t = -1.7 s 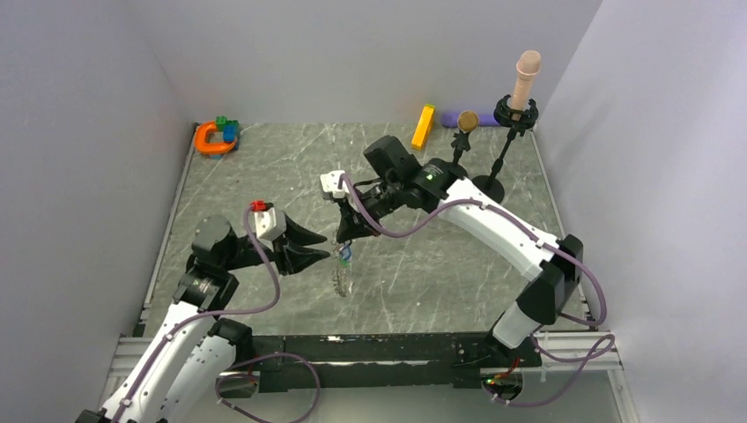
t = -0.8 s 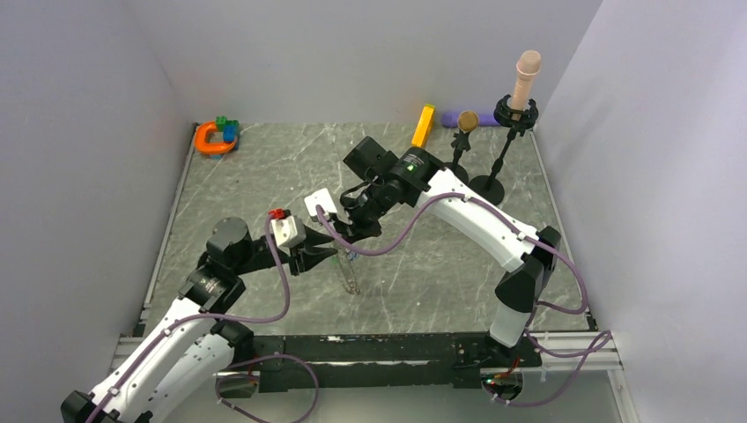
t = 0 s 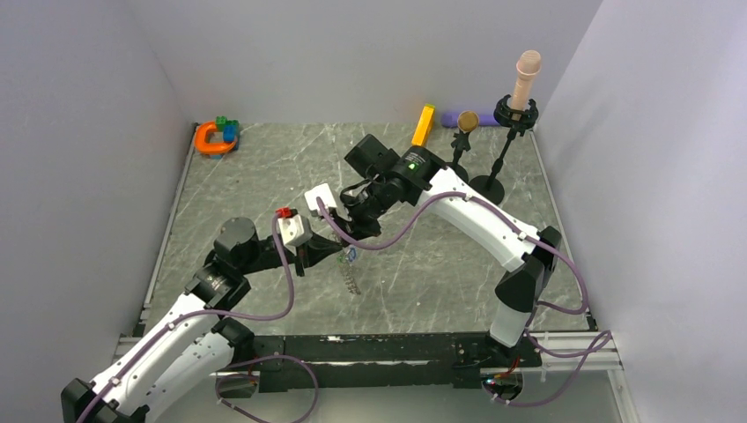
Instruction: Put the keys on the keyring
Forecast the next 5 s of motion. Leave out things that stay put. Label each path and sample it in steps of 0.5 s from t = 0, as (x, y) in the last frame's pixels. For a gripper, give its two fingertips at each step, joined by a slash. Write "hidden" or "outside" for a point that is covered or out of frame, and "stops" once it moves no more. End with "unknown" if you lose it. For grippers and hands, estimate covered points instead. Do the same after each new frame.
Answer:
large metal keyring with tagged keys: (349, 265) (342, 256) (334, 243) (327, 230) (337, 244) (335, 260) (328, 254) (327, 249) (334, 250) (340, 253) (343, 253)
robot's left gripper: (341, 246)/(341, 246) (335, 247)/(335, 247) (328, 224)/(328, 224) (324, 213)/(324, 213) (330, 219)/(330, 219) (327, 224)/(327, 224) (326, 223)/(326, 223) (330, 223)/(330, 223) stops
robot's right gripper: (343, 245)/(343, 245) (347, 235)/(342, 219) (352, 244)/(347, 227) (337, 222)/(339, 204) (335, 223)/(334, 210) (340, 235)/(338, 227) (336, 231)/(335, 229) (338, 235)/(337, 229) (344, 217)/(342, 209) (339, 222)/(338, 219) (338, 225)/(338, 221)

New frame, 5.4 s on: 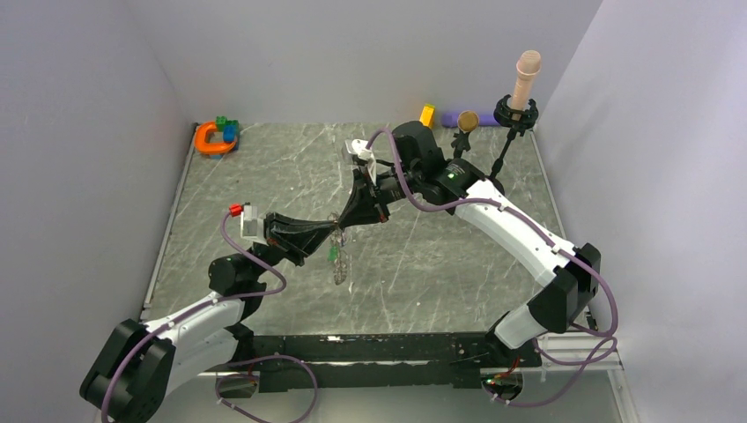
large metal keyring with tagged keys: (338, 249) (344, 247) (351, 251) (350, 260) (348, 262) (350, 262) (344, 263) (341, 256) (339, 252) stops
robot's left gripper: (336, 224)/(336, 224) (332, 220)/(336, 236) (336, 223)/(340, 237) (341, 231)/(344, 244) (349, 236)/(350, 240) (346, 241)/(346, 241) (340, 245)/(340, 245) (336, 231)/(336, 231) (333, 230)/(333, 230) stops
robot's right gripper: (338, 224)/(338, 223) (347, 223)/(347, 223) (348, 236)/(348, 236) (349, 235)/(349, 235) (350, 237)/(350, 237) (351, 245)/(347, 234) (360, 233)/(356, 224) (351, 228)/(347, 218) (343, 226)/(340, 219) stops

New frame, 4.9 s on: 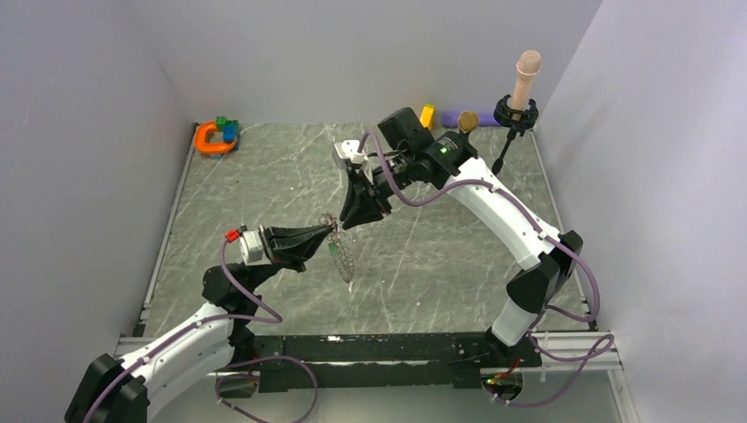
large metal keyring with tagged keys: (337, 248) (337, 247) (325, 249) (333, 245) (340, 242) (339, 246) (350, 254) (347, 258) (349, 259) (350, 254) (339, 254)
robot's left gripper: (331, 225)/(331, 225) (330, 224)/(330, 224) (330, 219)/(330, 219) (326, 220)/(326, 220) (329, 220)/(329, 220) (328, 219)/(330, 225) (330, 217)/(338, 234) (342, 230)/(346, 243) (345, 230)/(347, 238) (345, 234)/(345, 234) (334, 244)/(334, 244)
robot's right gripper: (342, 227)/(340, 221) (339, 225)/(339, 225) (337, 227)/(336, 225) (338, 221)/(337, 216) (336, 223)/(333, 216) (334, 221)/(334, 221) (349, 230)/(349, 230) (349, 233)/(349, 233) (349, 233)/(349, 233) (349, 237)/(348, 234) (363, 233)/(356, 217)

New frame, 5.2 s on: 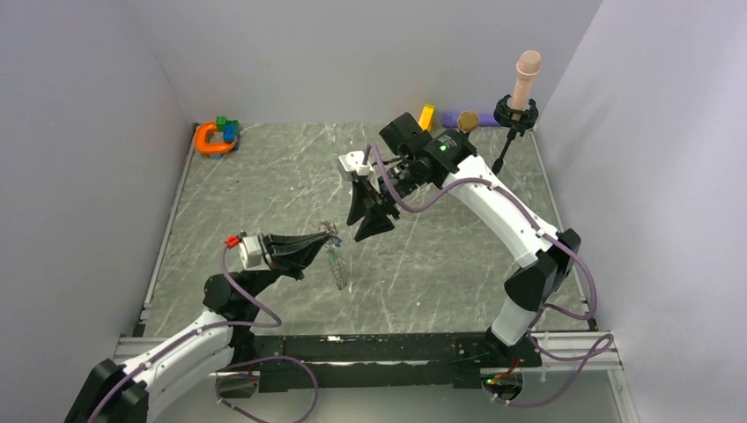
robot's left gripper: (329, 234)/(329, 234) (330, 225)/(330, 225) (333, 219)/(333, 219) stops
robot's right gripper: (355, 239)/(348, 225) (347, 220)/(343, 208) (342, 217)/(340, 209) (340, 216)/(339, 213) (344, 221)/(342, 214) (345, 222)/(341, 213) (341, 222)/(339, 215) (340, 220)/(340, 220) (338, 227)/(338, 227) (340, 226)/(337, 219) (339, 220)/(338, 217)

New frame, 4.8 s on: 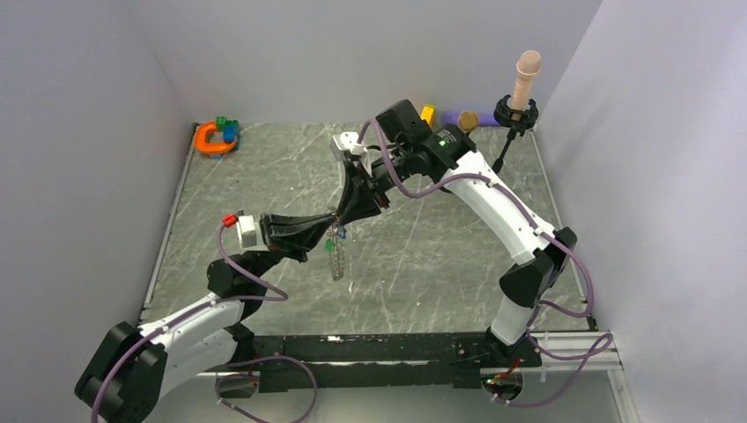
large metal keyring with tagged keys: (335, 243) (348, 245) (360, 248) (351, 259) (359, 255) (360, 256) (351, 264) (344, 260) stops
robot's left gripper: (334, 215)/(334, 215) (332, 214)/(334, 219) (335, 212)/(340, 228) (348, 231)/(351, 245) (352, 234)/(354, 239) (353, 235)/(353, 235) (345, 243)/(345, 243) (340, 239)/(340, 239) (342, 239)/(342, 239) stops
robot's right gripper: (340, 222)/(337, 215) (339, 217)/(339, 217) (356, 229)/(356, 229) (355, 232)/(355, 232) (355, 234)/(355, 234) (356, 236)/(356, 236) (360, 236)/(354, 225) (358, 242)/(353, 233) (353, 242)/(349, 234) (348, 240)/(348, 240) (347, 243)/(347, 243)

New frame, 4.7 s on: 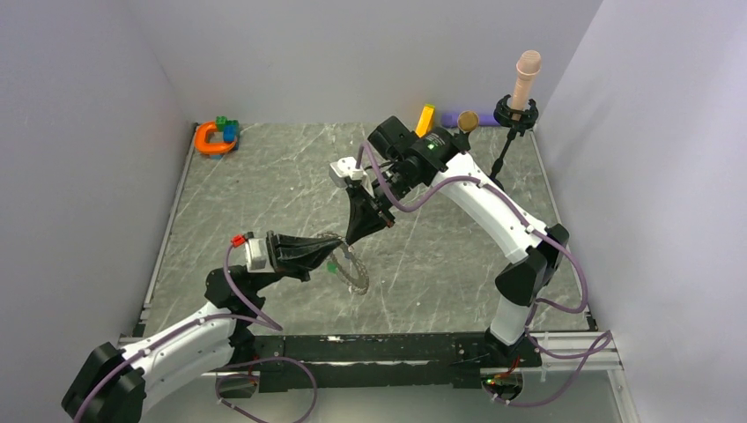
large metal keyring with tagged keys: (343, 262) (342, 256) (350, 253) (346, 256) (349, 254) (358, 257) (357, 259) (351, 258) (355, 253) (359, 254) (361, 259)
robot's left gripper: (340, 238)/(340, 238) (341, 232)/(341, 232) (341, 233)/(341, 233) (342, 233)/(342, 233) (338, 228)/(341, 236) (339, 222)/(346, 239) (349, 235)/(352, 247) (349, 234)/(351, 241) stops
robot's right gripper: (346, 243)/(346, 243) (349, 244)/(346, 239) (347, 232)/(344, 226) (346, 236)/(343, 230) (345, 233)/(345, 233) (355, 234)/(355, 234) stops

